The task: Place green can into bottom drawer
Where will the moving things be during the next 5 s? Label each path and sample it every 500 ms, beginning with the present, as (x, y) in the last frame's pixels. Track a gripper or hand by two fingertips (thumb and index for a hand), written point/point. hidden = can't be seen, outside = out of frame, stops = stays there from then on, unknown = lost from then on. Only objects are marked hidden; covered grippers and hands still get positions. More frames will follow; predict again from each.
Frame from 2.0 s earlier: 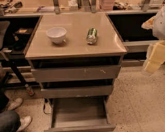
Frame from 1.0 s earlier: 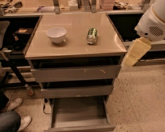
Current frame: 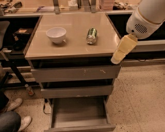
robot gripper: (114, 63)/(128, 28) (99, 52)/(114, 23) (92, 47)/(107, 20) (87, 41)/(102, 17) (84, 36)/(100, 14) (85, 35)/(101, 14) (85, 32)/(103, 13) (82, 32)/(103, 15) (81, 32)/(104, 17) (83, 32)/(105, 19) (83, 32)/(106, 19)
human hand: outside outside outside outside outside (2, 81)/(0, 83) (4, 80)/(0, 81) (9, 81)/(3, 81) (12, 83)/(6, 80) (5, 82)/(1, 82) outside

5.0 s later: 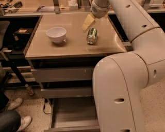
green can: (92, 36) (92, 36) (92, 36) (92, 36) (92, 36) (88, 37) (87, 39) (86, 39) (86, 38) (86, 37) (89, 36)
robot gripper: (83, 32)/(106, 19) (82, 34)/(104, 22) (81, 37)/(103, 25) (79, 39)/(100, 28) (75, 40)/(97, 30) (76, 42)/(95, 32) (81, 43)/(91, 36) (81, 42)/(89, 36) (81, 42)/(89, 36) (81, 40)/(90, 35) (84, 40)/(92, 35)

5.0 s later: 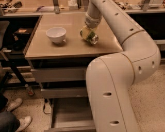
green can: (89, 36) (95, 36) (98, 38) (100, 40) (105, 46) (108, 58) (108, 60) (106, 72) (104, 83) (102, 93) (100, 99)
robot gripper: (84, 40)/(92, 35) (90, 40)/(98, 34) (93, 42)/(101, 35) (95, 44)/(103, 37) (99, 51)/(108, 44) (102, 62)/(111, 55) (101, 64)/(111, 58) (100, 75)/(109, 69) (98, 86)/(107, 81) (96, 96)/(105, 90) (95, 102)/(104, 97)

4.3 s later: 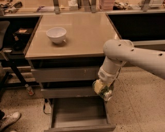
green can: (102, 90) (101, 97) (99, 104) (98, 109) (98, 113) (97, 114) (93, 116) (90, 117) (88, 118) (86, 118) (84, 118)
robot gripper: (97, 94)/(105, 88) (95, 100)/(104, 95) (94, 106)/(103, 102) (92, 111)/(102, 108) (92, 114)/(101, 113) (91, 114)/(100, 114) (88, 115)/(96, 117) (86, 116)/(94, 117) (84, 117)/(92, 119) (82, 117)/(89, 119) (79, 117)/(87, 119)

